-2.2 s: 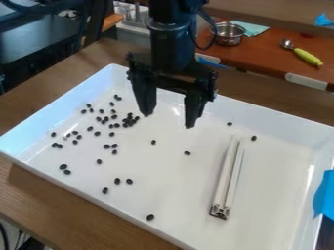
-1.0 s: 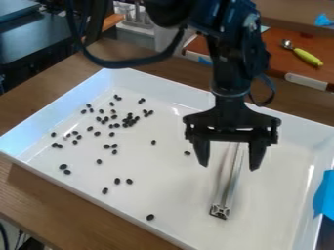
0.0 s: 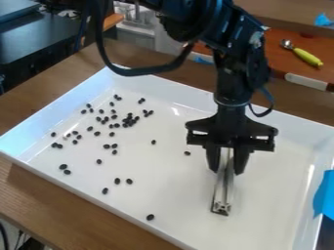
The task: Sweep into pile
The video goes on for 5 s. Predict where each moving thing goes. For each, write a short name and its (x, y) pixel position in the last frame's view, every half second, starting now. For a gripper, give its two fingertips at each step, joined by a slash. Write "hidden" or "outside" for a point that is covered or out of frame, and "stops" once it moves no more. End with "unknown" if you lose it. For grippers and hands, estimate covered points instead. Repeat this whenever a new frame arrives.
silver aluminum bar: (225, 174) (212, 163) (178, 145) (151, 139) (145, 138) (143, 139) (138, 141) (127, 114) (115, 87) (149, 91) (215, 116)
black beans: (109, 134) (109, 134) (109, 134) (108, 134) (108, 134) (107, 134) (107, 134) (98, 132) (89, 131) (85, 130) (85, 130)
black robot gripper: (215, 172)/(238, 174) (202, 162)/(224, 165) (168, 146)/(187, 150) (141, 137)/(161, 141) (136, 135)/(155, 140) (134, 135)/(153, 141) (131, 136)/(150, 143) (119, 111)/(138, 117) (107, 85)/(126, 91) (141, 91)/(162, 97) (205, 119)/(228, 124)

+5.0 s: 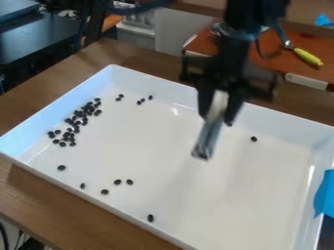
silver aluminum bar: (215, 116) (221, 166) (204, 193) (179, 187) (157, 178) (127, 166) (99, 156) (93, 149) (106, 145) (99, 148) (93, 152)
black robot gripper: (205, 119)/(228, 124) (210, 165)/(234, 173) (193, 189)/(216, 200) (170, 183)/(191, 194) (150, 172)/(170, 183) (122, 159)/(141, 169) (96, 148)/(113, 157) (89, 141)/(106, 150) (101, 137)/(120, 145) (94, 142)/(112, 150) (86, 146)/(104, 155)

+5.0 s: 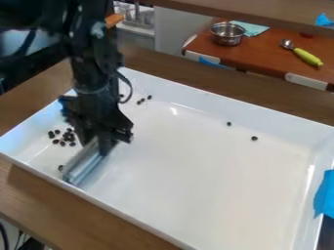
silver aluminum bar: (93, 152) (72, 144) (86, 146) (99, 149) (77, 151) (69, 132) (117, 115) (171, 117) (229, 130) (238, 137) (247, 144)
black robot gripper: (86, 146)/(104, 155) (68, 137)/(85, 146) (82, 139)/(99, 147) (94, 142)/(112, 151) (72, 143)/(91, 152) (64, 124)/(83, 134) (112, 110)/(131, 118) (164, 115)/(184, 122) (219, 132)/(241, 139) (228, 138)/(249, 145) (237, 144)/(258, 152)

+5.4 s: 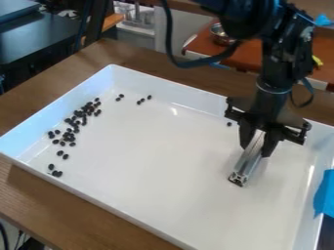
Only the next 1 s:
silver aluminum bar: (255, 149) (206, 134) (156, 120)
black robot gripper: (245, 149)/(265, 157) (196, 132)/(216, 140) (148, 116)/(166, 123)

